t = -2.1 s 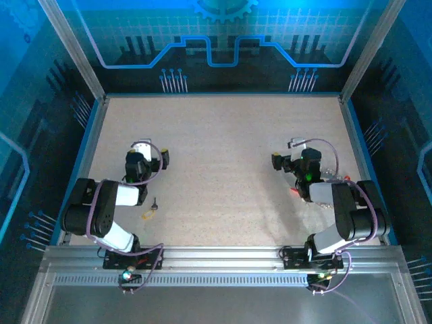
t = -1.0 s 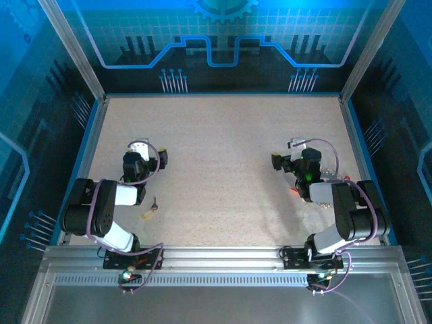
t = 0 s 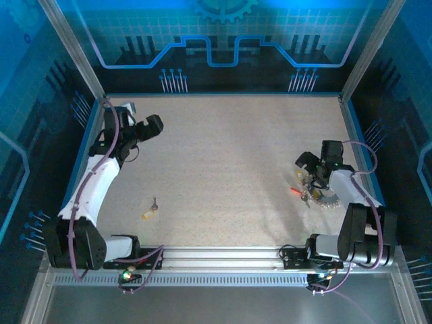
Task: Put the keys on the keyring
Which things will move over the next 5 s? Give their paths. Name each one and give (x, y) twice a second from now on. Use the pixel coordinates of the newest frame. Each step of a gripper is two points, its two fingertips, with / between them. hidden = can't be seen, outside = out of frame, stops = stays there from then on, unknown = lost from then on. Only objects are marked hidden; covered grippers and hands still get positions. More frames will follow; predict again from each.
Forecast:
large metal keyring with tagged keys: (324, 189) (322, 188) (309, 182) (308, 182) (303, 182) (297, 182) (277, 182) (257, 182) stops
robot's left gripper: (136, 130)/(157, 121) (143, 135)/(163, 126) (144, 136)/(164, 127) (147, 140)/(165, 130) stops
robot's right gripper: (302, 163)/(320, 178) (293, 169)/(311, 182) (250, 173)/(271, 176) (280, 154)/(301, 164) (279, 168)/(299, 178) (260, 174)/(282, 178) (219, 189)/(238, 183) (222, 174)/(236, 167) (240, 167)/(249, 163) (241, 167)/(246, 163) (241, 168)/(245, 166)

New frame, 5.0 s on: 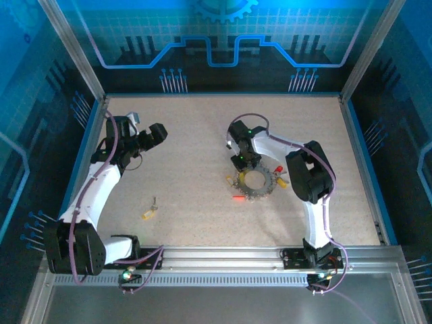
large metal keyring with tagged keys: (256, 182) (254, 183) (246, 184) (215, 181) (221, 186) (213, 194) (211, 192) (208, 192) (205, 192) (207, 192) (211, 193)
robot's left gripper: (145, 142)/(163, 131) (145, 142)/(163, 131) (166, 136)/(182, 136) (198, 159)/(201, 171) (205, 176)/(205, 186) (204, 173)/(205, 182) (204, 174)/(205, 182) (205, 178)/(205, 179) (205, 180)/(206, 180) (205, 178)/(205, 179) (205, 171)/(207, 181)
robot's right gripper: (241, 168)/(244, 166) (242, 167)/(242, 167) (232, 172)/(232, 172) (220, 172)/(220, 172) (214, 175)/(214, 175) (207, 180)/(207, 180) (206, 179)/(206, 179) (206, 178)/(206, 178) (208, 182)/(208, 180) stops

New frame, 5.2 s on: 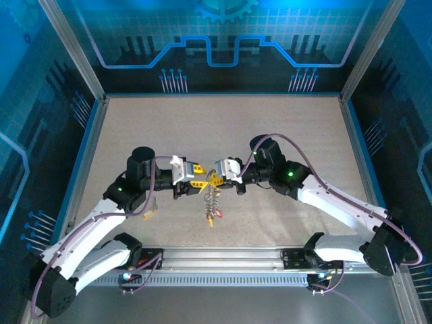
large metal keyring with tagged keys: (213, 194) (209, 192) (208, 192) (208, 192) (208, 191) (210, 193) (211, 192) (210, 193) (211, 194) (210, 193) (188, 174)
robot's left gripper: (206, 173)/(207, 182) (207, 178)/(208, 182) (208, 180)/(208, 181) (208, 179)/(208, 179) (209, 179)/(209, 180) (209, 179)/(209, 180) (209, 175)/(209, 184) (210, 177)/(210, 183) (210, 179)/(210, 183) (209, 180)/(209, 180) (200, 167)/(200, 167)
robot's right gripper: (210, 182)/(210, 182) (210, 181)/(210, 181) (209, 180)/(209, 180) (212, 186)/(211, 176) (212, 184)/(212, 177) (212, 181)/(212, 178) (212, 180)/(212, 180) (213, 182)/(213, 182) (212, 182)/(212, 182) (212, 186)/(212, 175) (214, 185)/(215, 169)

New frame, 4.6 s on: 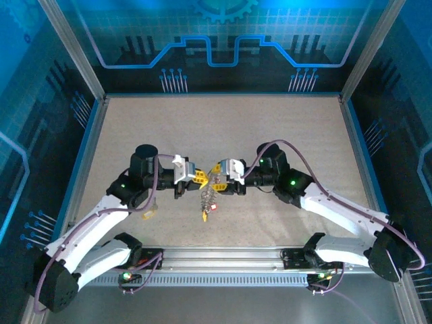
large metal keyring with tagged keys: (210, 193) (180, 167) (153, 145) (154, 146) (143, 150) (144, 150) (149, 147) (145, 150) (152, 151) (157, 152) (160, 151)
key with yellow tag: (151, 209) (151, 209) (151, 209) (151, 209) (151, 209) (151, 209) (164, 204) (195, 193) (220, 186) stops
robot's left gripper: (209, 179)/(209, 180) (197, 163)/(197, 164) (148, 134)/(148, 134) (137, 133)/(137, 133) (134, 133)/(134, 133) (134, 133)/(134, 133) (134, 134)/(135, 134) (136, 134)/(136, 134) (141, 136)/(141, 136) (147, 137)/(148, 137) (149, 137)/(149, 137)
robot's right gripper: (212, 185)/(213, 172) (213, 185)/(214, 169) (193, 206)/(192, 193) (162, 206)/(161, 194) (153, 213)/(156, 200) (149, 213)/(152, 200) (157, 205)/(161, 193) (198, 193)/(205, 183) (219, 168)/(228, 166) (225, 186)/(232, 183) (222, 184)/(228, 181)

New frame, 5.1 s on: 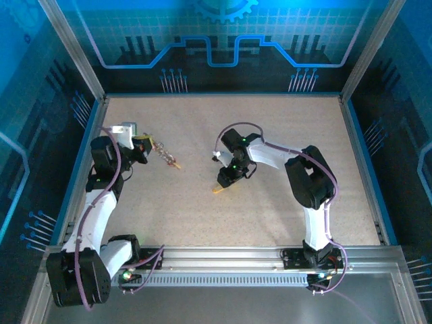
large metal keyring with tagged keys: (161, 150) (159, 152) (162, 154) (163, 153) (165, 153) (166, 153) (166, 153) (166, 153) (166, 154) (166, 154) (171, 154)
key with yellow tag: (220, 186) (220, 186) (217, 186) (215, 187) (214, 188) (214, 189) (213, 189) (211, 191) stops
robot's left gripper: (150, 138)/(151, 138) (153, 139)/(153, 139) (154, 139)/(154, 139) (156, 139)/(157, 139) (157, 139)/(158, 139) (158, 139)/(158, 139) (158, 139)/(158, 139) (158, 139)/(158, 139) (158, 139)/(158, 139) (158, 139)/(159, 139) (163, 140)/(163, 140)
robot's right gripper: (222, 186)/(228, 182) (223, 188)/(227, 185) (222, 188)/(223, 187) (220, 189)/(220, 189) (218, 190)/(219, 189) (217, 193)/(220, 188) (216, 194)/(219, 190) (214, 196)/(216, 193) (212, 195)/(214, 192) (213, 197)/(214, 195) (214, 193)/(215, 193)

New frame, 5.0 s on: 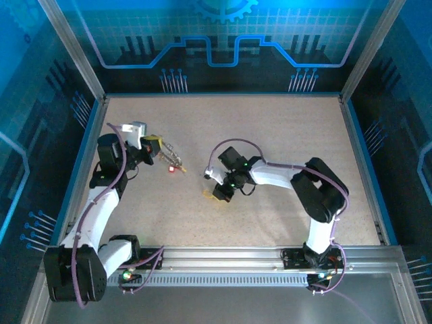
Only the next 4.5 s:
large metal keyring with tagged keys: (169, 153) (190, 168) (188, 167) (189, 171) stops
key with yellow tag: (211, 193) (219, 185) hidden (246, 191) (243, 191) (240, 191) stops
robot's left gripper: (160, 139)/(160, 139) (179, 148)/(179, 148) (186, 154)/(186, 154) stops
robot's right gripper: (215, 196)/(215, 195) (217, 185)/(217, 185) (233, 178)/(233, 178) (251, 192)/(251, 192) (242, 189)/(242, 189) (235, 188)/(236, 187) (235, 188)/(237, 185) (233, 190)/(237, 186) (234, 193)/(238, 189) (235, 184)/(240, 180)

